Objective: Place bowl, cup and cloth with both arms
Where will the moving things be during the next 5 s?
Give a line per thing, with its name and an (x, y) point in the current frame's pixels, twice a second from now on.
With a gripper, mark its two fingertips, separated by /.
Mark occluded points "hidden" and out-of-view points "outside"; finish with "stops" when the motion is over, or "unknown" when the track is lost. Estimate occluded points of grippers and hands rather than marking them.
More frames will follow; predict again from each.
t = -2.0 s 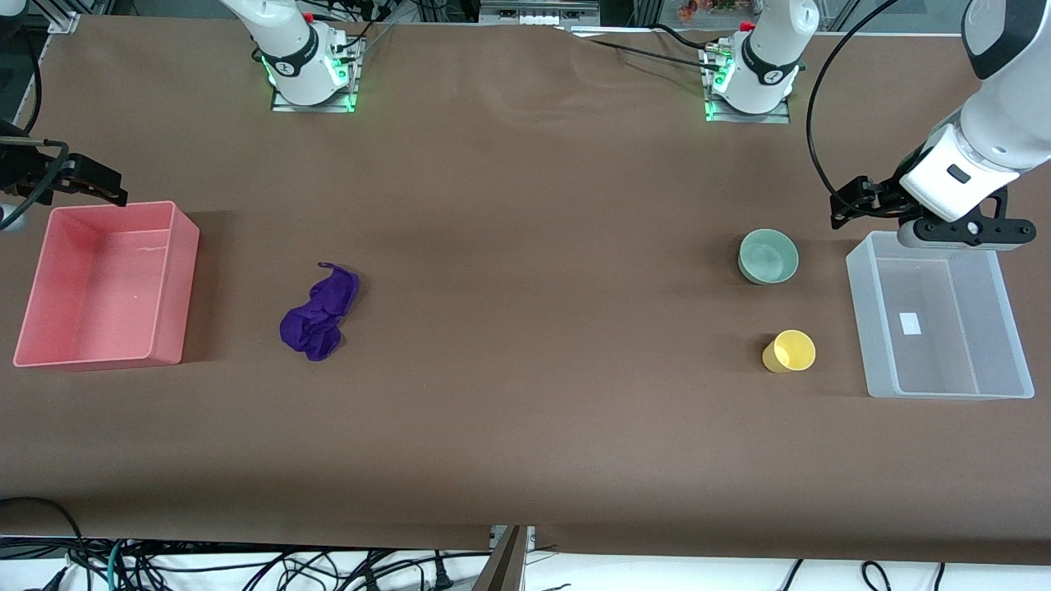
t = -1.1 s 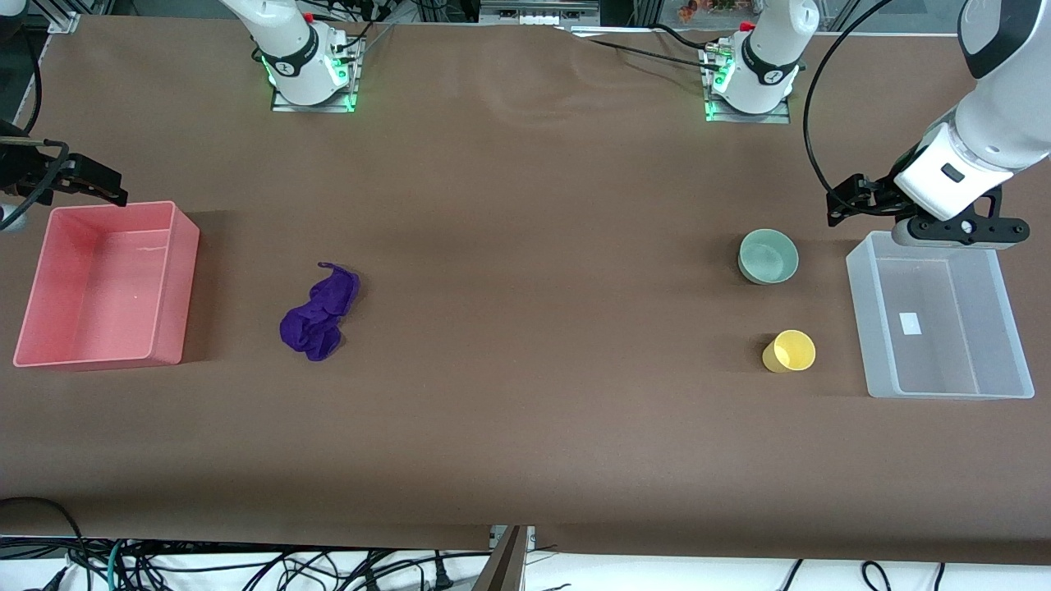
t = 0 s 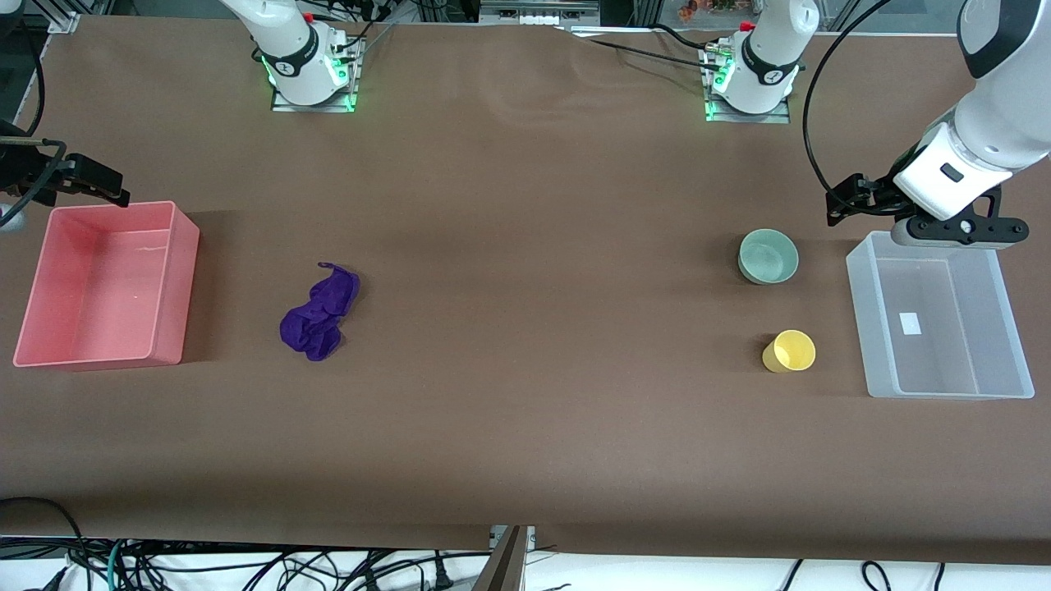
purple cloth: (320, 312) (320, 312) (320, 312) (320, 312) (320, 312) (261, 295) (170, 268) (84, 244) (125, 261) (131, 269) (130, 269)
green bowl: (767, 256) (767, 256) (767, 256) (767, 256) (767, 256) (774, 253) (784, 249) (798, 244) (889, 242) (920, 279) (908, 302)
robot's left gripper: (832, 219)/(894, 222) (832, 219)/(893, 222) (828, 208)/(889, 211) (788, 219)/(844, 223) (762, 254)/(805, 270) (772, 264)/(799, 281) (781, 274)/(782, 275) (820, 262)/(821, 263) (917, 262)/(918, 263) (946, 297)/(947, 298) (931, 315)/(935, 319)
robot's right gripper: (57, 200)/(124, 201) (97, 225)/(158, 224) (181, 262)/(232, 259) (264, 292)/(308, 296) (293, 303)/(327, 307) (289, 300)/(293, 301) (128, 252)/(131, 251) (61, 231)/(63, 231) (108, 249)/(110, 248) (99, 264)/(118, 262) (32, 254)/(89, 245)

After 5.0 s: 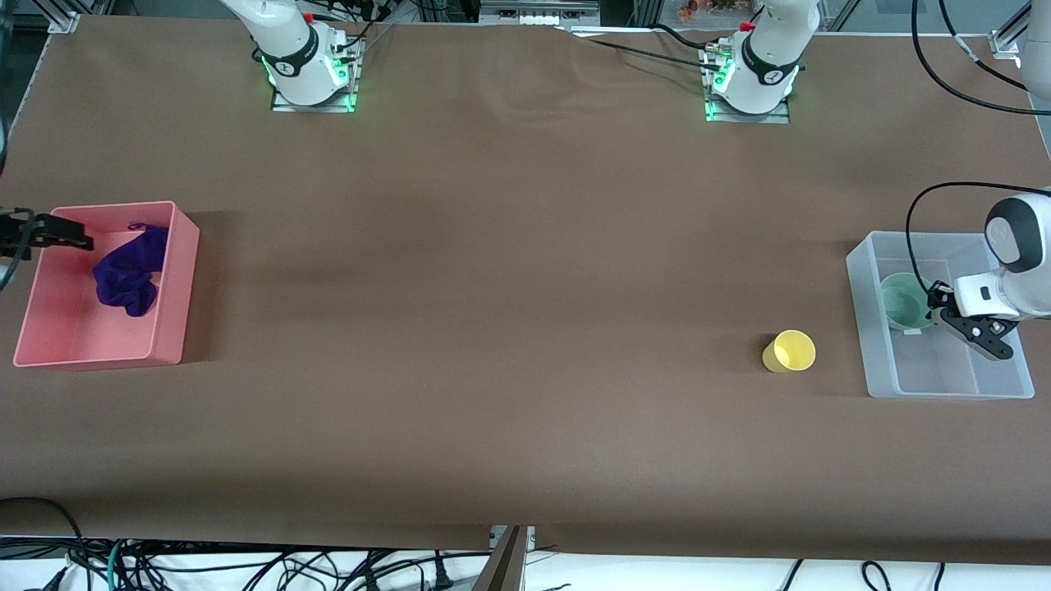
yellow cup: (788, 351) (788, 351) (788, 351) (788, 351) (788, 347) (817, 328) (912, 278) (924, 287) (906, 289) stops
robot's left gripper: (931, 315)/(936, 319) (940, 308)/(979, 333) (854, 320)/(904, 337) (798, 345)/(837, 348) (801, 346)/(806, 346) (821, 335)/(823, 335) (940, 282)/(942, 282) (946, 293)/(947, 293) (923, 294)/(925, 295) (920, 293)/(946, 303) (918, 270)/(973, 289)
robot's right gripper: (32, 254)/(90, 245) (95, 227)/(156, 224) (72, 216)/(142, 212) (52, 204)/(122, 206) (61, 198)/(130, 200) (76, 194)/(141, 195) (73, 194)/(138, 195) (69, 194)/(134, 196) stops

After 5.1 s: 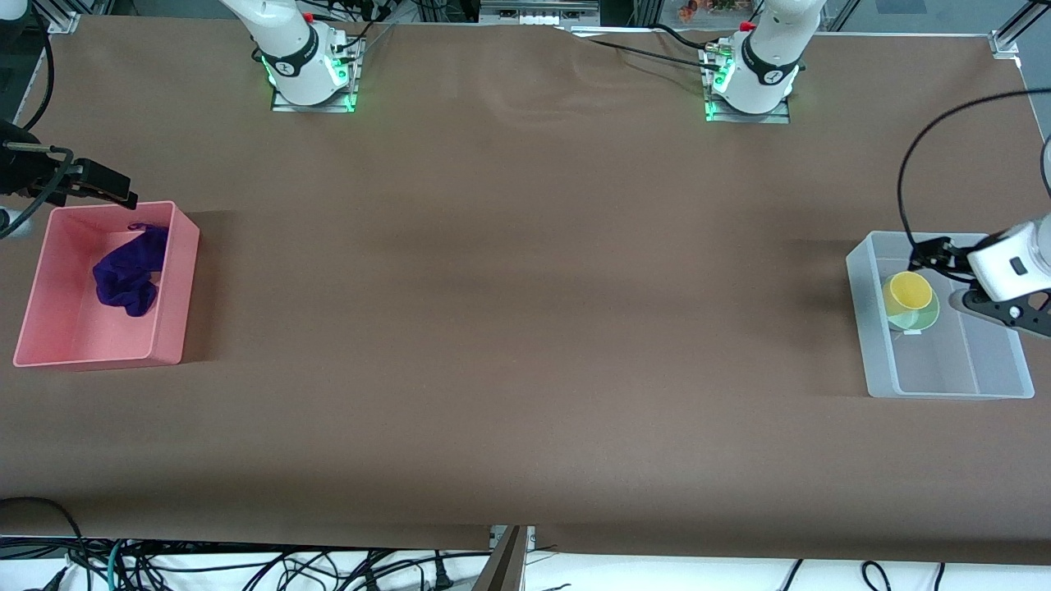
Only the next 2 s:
robot's left gripper: (911, 264)/(968, 283) (876, 230)/(942, 245) (867, 204)/(934, 219) (845, 225)/(909, 235) (838, 201)/(900, 202)

